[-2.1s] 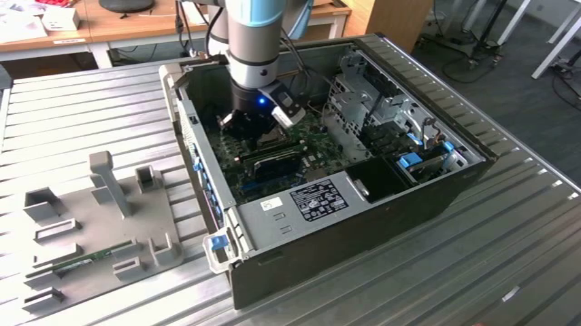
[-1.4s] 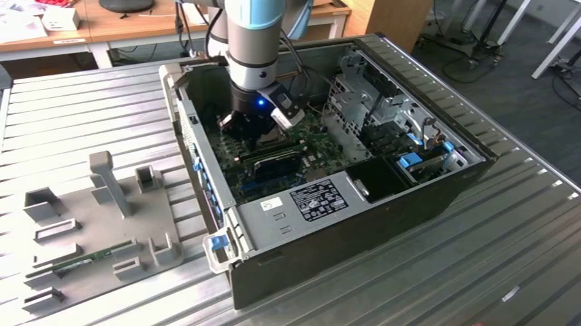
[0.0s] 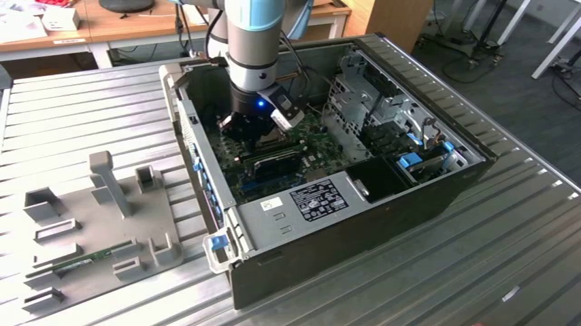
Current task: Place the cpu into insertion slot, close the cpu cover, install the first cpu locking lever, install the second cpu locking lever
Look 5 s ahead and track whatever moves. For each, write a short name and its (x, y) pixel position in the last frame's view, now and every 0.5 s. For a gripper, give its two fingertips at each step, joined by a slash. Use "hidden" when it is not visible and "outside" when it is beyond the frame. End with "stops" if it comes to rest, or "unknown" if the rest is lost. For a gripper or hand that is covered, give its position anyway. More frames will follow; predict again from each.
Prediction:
black robot gripper: (250, 154)/(253, 153) (250, 154)/(253, 153) (250, 154)/(253, 153) (250, 154)/(253, 153) (250, 153)/(253, 152) (250, 151)/(253, 150) (250, 147)/(253, 147) (250, 144)/(253, 143) (250, 142)/(254, 141) (254, 142)/(258, 141) (261, 140)/(265, 139)

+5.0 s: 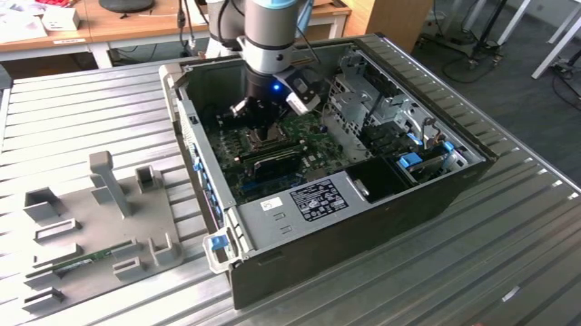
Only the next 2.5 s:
black robot gripper: (261, 140)/(265, 139) (267, 138)/(270, 137) (270, 136)/(273, 135) (267, 133)/(271, 132) (267, 130)/(271, 129) (267, 128)/(271, 127)

